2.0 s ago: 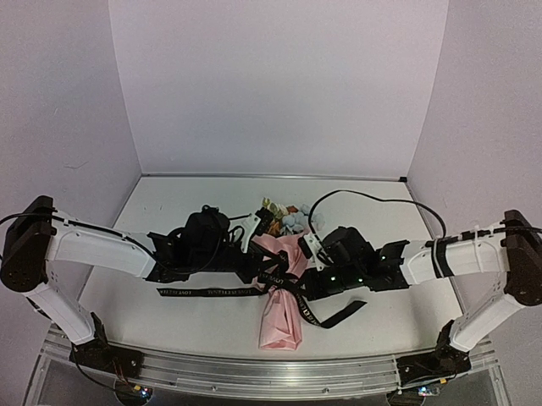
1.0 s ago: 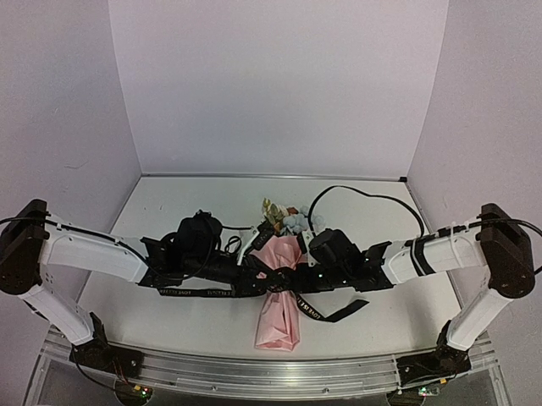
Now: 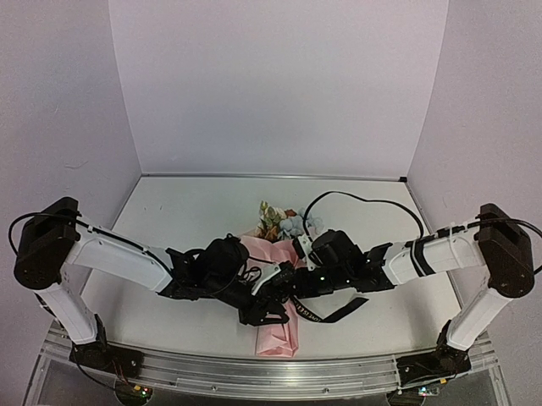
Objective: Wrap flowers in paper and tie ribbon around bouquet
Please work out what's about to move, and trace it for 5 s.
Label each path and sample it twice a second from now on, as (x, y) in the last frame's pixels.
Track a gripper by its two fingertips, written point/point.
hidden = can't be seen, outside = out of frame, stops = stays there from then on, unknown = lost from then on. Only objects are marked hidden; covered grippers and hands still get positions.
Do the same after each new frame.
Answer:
left gripper: (287, 310)/(288, 320) (286, 287)/(283, 294) (285, 296)/(280, 303) (285, 299)/(279, 307) (286, 302)/(282, 309) (285, 306)/(281, 312) (281, 310)/(279, 317) (278, 315)/(276, 322) (281, 326)/(278, 330) (268, 280)/(265, 284) (269, 274)/(266, 279)

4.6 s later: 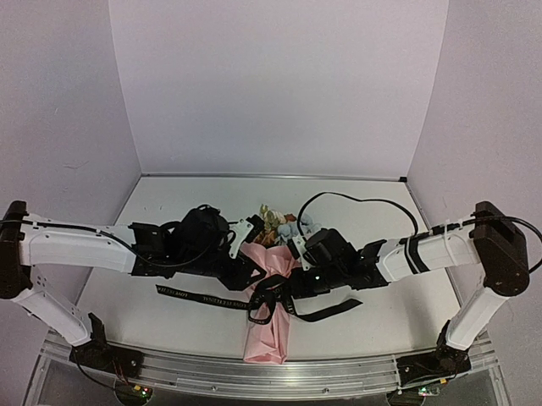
left gripper: (266, 272)/(263, 277) (269, 274)/(266, 279) (272, 276)/(270, 281) (275, 278)/(273, 283) (277, 286)/(275, 290) (279, 294)/(277, 297) stops

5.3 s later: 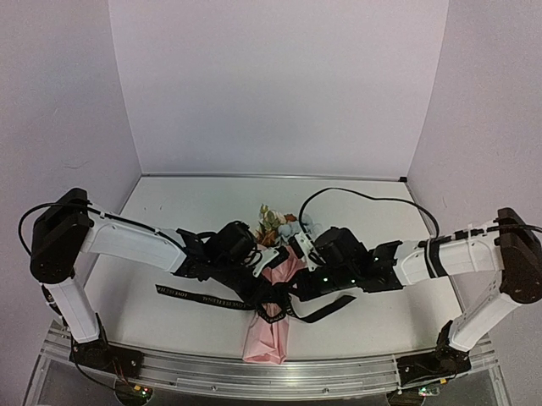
left gripper: (282, 296)/(279, 299) (282, 296)/(279, 299) (282, 296)/(279, 299) (282, 296)/(279, 300) (282, 297)/(279, 300) (282, 296)/(279, 300) (281, 292)/(278, 296) (279, 275)/(277, 279) (279, 283)/(273, 289) (279, 285)/(272, 292) (279, 287)/(273, 294)

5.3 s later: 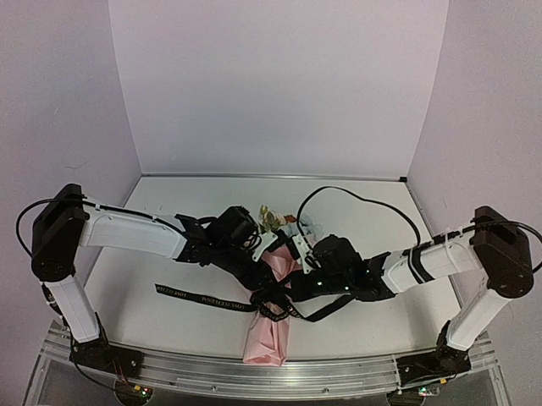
left gripper: (280, 290)/(274, 296) (276, 286)/(272, 289) stops
right gripper: (278, 284)/(282, 292) (277, 282)/(280, 291) (278, 282)/(281, 291) (284, 293)/(290, 304) (285, 301)/(293, 316) (282, 297)/(289, 312) (283, 294)/(287, 304) (287, 296)/(290, 304) (291, 301)/(293, 307) (293, 310)/(297, 324) (290, 311)/(290, 330)

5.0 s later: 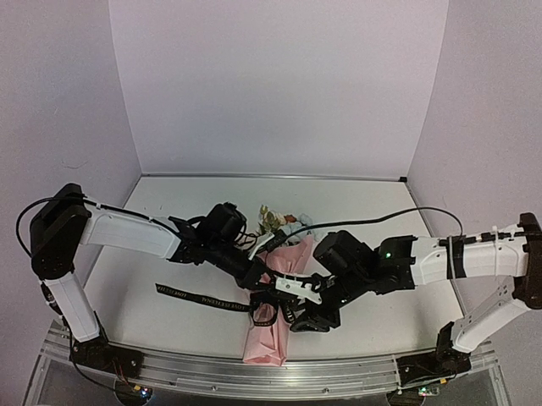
left gripper: (277, 283)/(274, 287) (276, 284)/(273, 287) (278, 280)/(275, 284) (278, 275)/(275, 278) (274, 269)/(272, 272) (279, 270)/(276, 275) (275, 275)/(271, 281) (271, 284)/(267, 290) (278, 295)/(274, 300) (284, 305)/(280, 311) (290, 307)/(287, 314)
right gripper: (290, 310)/(290, 330) (286, 313)/(288, 337) (284, 302)/(288, 320) (284, 290)/(289, 302) (288, 283)/(291, 291) (288, 280)/(291, 286) (282, 280)/(285, 287) (273, 285)/(277, 292) (281, 289)/(285, 296) (289, 293)/(293, 299) (293, 291)/(297, 296)

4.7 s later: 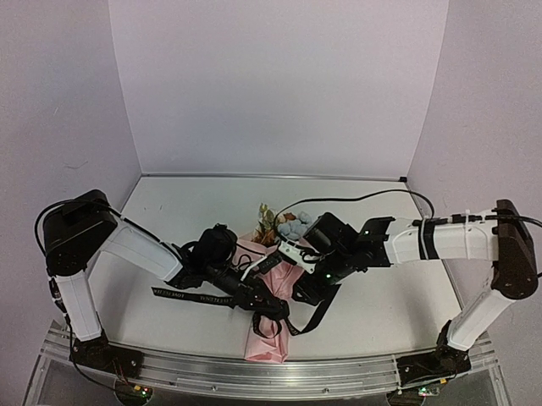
left gripper: (287, 309)/(283, 315) (291, 305)/(288, 312) (281, 289)/(278, 293) (282, 290)/(278, 293) (282, 290)/(279, 294) (283, 290)/(280, 294) (284, 287)/(281, 291) (285, 285)/(282, 289) (285, 284)/(282, 289) (284, 283)/(280, 287) (280, 288)/(277, 293)
right gripper: (292, 294)/(295, 300) (293, 290)/(298, 294) (286, 303)/(293, 305) (280, 303)/(288, 313) (274, 304)/(282, 322) (268, 305)/(276, 328) (263, 309)/(267, 328) (259, 312)/(258, 327) (258, 315)/(253, 323) (258, 315)/(254, 321) (260, 310)/(258, 316)

